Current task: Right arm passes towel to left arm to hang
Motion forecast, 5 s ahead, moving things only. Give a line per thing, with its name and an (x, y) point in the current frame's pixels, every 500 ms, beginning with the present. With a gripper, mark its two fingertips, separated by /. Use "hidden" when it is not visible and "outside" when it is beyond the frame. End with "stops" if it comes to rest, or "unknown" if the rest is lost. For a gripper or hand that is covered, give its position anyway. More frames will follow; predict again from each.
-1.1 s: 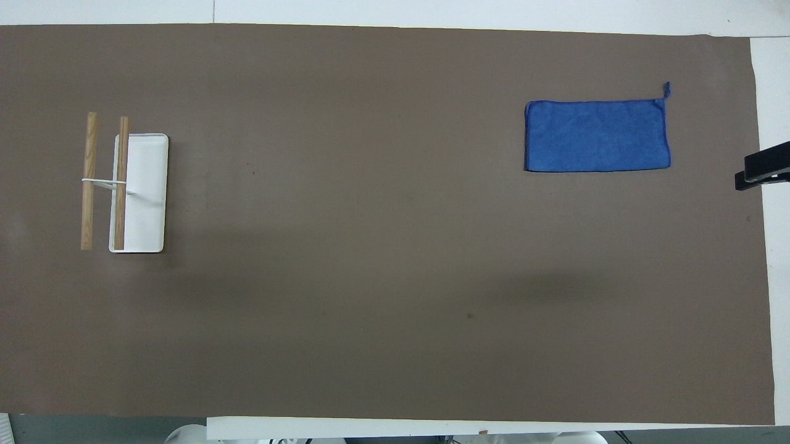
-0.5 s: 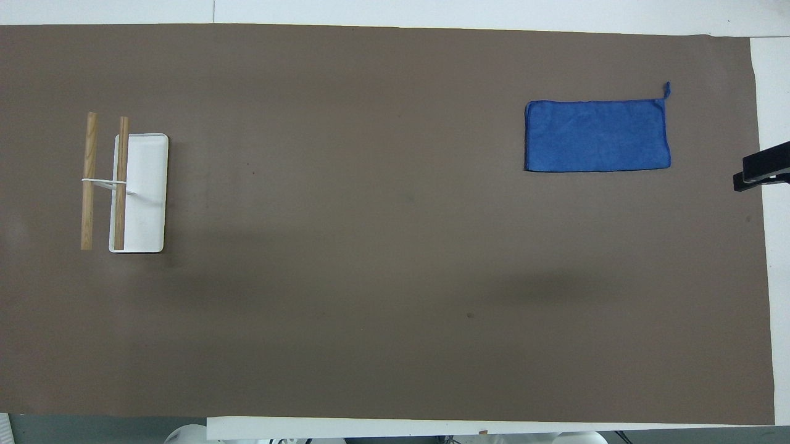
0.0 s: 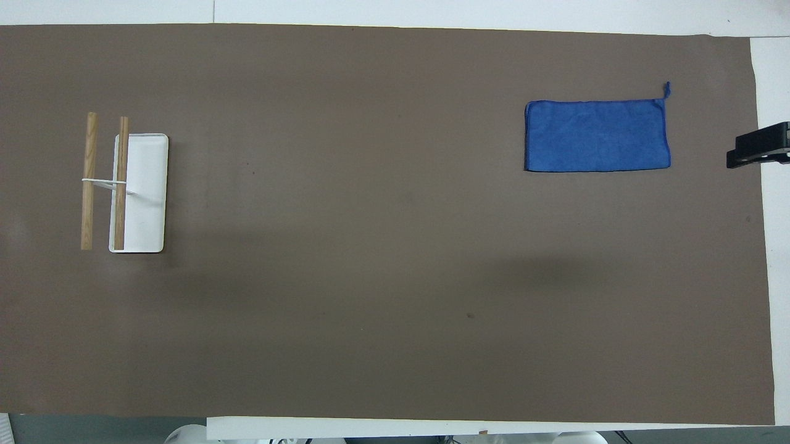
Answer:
blue towel: (597, 136) (597, 136) (597, 136) (597, 136) (597, 137) (595, 141) (569, 144) (422, 181) (270, 200) (226, 229) (212, 232)
robot's left gripper: outside outside outside outside outside outside outside outside (38, 144)/outside (140, 169)/(105, 219) (177, 194)/(148, 243)
robot's right gripper: outside/(726, 156) (665, 123)/(613, 125) (624, 146)/(581, 148) (618, 159)/(577, 161) (615, 160)/(581, 162) (601, 164)/(597, 164) (574, 146)/(571, 146) (415, 169)/(413, 168) (273, 187)/(271, 184) (225, 214)/(224, 211) (218, 218)/(217, 215)

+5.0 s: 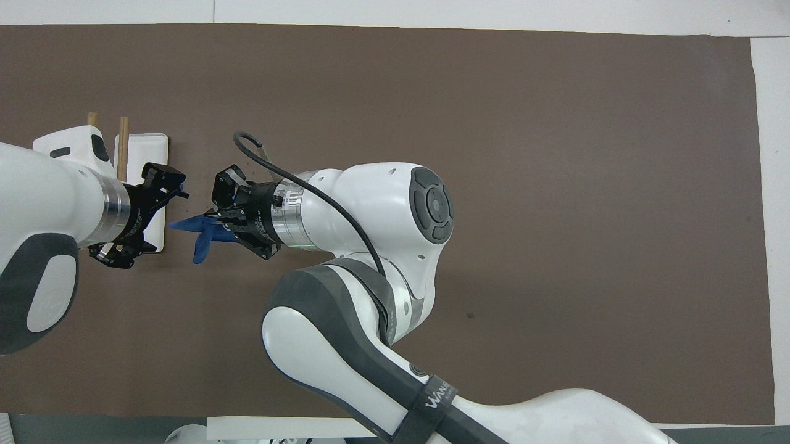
blue towel: (212, 232) (215, 232) (217, 233) (234, 235) (224, 229) (170, 187) (95, 158) (95, 163) (104, 167) (120, 171) (120, 171)
robot's left gripper: (177, 194)/(147, 242) (182, 210)/(166, 238) (181, 224)/(180, 225) (181, 224)/(180, 225) (172, 208)/(171, 209) (87, 155)/(86, 156) outside outside (3, 184)/outside (16, 183)/outside (24, 179)/outside
robot's right gripper: (218, 218)/(217, 215) (221, 218)/(220, 215) (223, 219)/(221, 216) (254, 207)/(237, 187) (417, 147)/(371, 131) (591, 122)/(536, 126) outside/(715, 171) outside/(737, 183) stops

